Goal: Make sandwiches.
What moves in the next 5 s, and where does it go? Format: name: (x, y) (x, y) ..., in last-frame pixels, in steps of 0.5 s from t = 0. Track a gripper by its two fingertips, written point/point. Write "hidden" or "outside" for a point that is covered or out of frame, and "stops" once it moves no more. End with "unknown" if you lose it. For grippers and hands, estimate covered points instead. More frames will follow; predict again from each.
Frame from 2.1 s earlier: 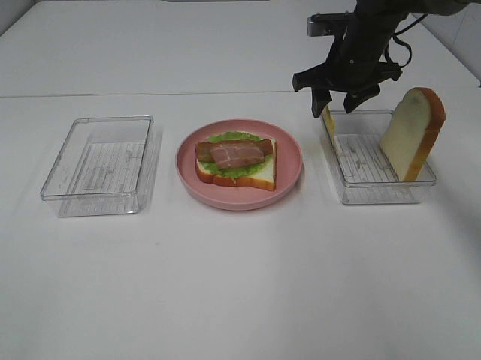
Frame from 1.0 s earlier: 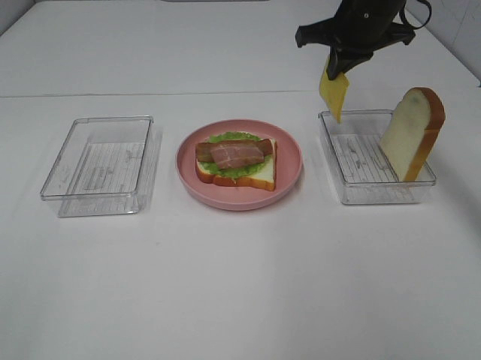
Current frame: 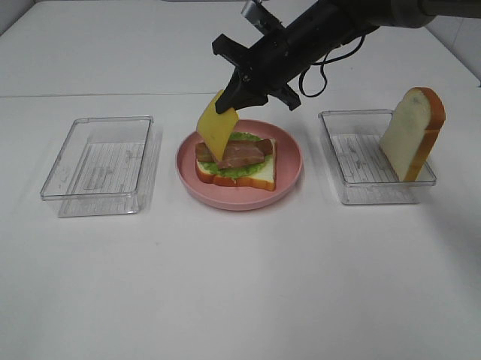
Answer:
yellow cheese slice: (217, 125) (243, 134) (264, 142) (253, 142) (238, 131) (229, 127) (229, 132) (230, 138) (234, 144) (238, 149) (238, 149)
pink streaky bacon strip: (240, 155) (245, 155) (251, 158) (246, 162) (225, 175) (213, 184) stops
black robot gripper: (218, 112)/(222, 110) (253, 126)/(257, 124) (273, 138)/(276, 136) (262, 137)/(266, 135) (240, 123)/(244, 121) (229, 116)/(233, 114) (231, 120)/(235, 118) (236, 122)/(241, 119) (265, 93)/(297, 88) (305, 71)/(359, 65) (385, 76)/(446, 71)

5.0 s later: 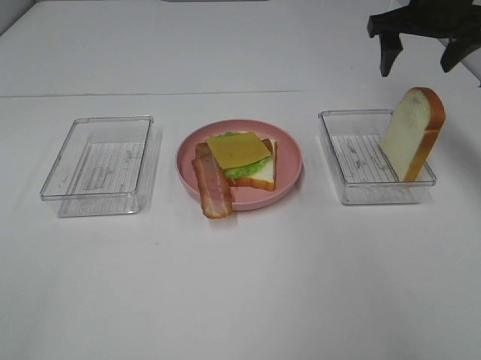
white bread slice: (413, 133) (412, 134) (411, 134) (396, 114) (299, 74) (245, 99) (223, 133) (231, 140) (235, 144) stops
black robot gripper: (385, 76)/(446, 71) (394, 96)/(440, 89) (404, 117)/(435, 107) (396, 94)/(415, 88) (313, 51)/(334, 56) (261, 80)/(278, 89) (238, 115)/(256, 124) (240, 119)/(270, 139) (268, 122)/(307, 139) (334, 82)/(384, 87) (407, 22)/(467, 16)

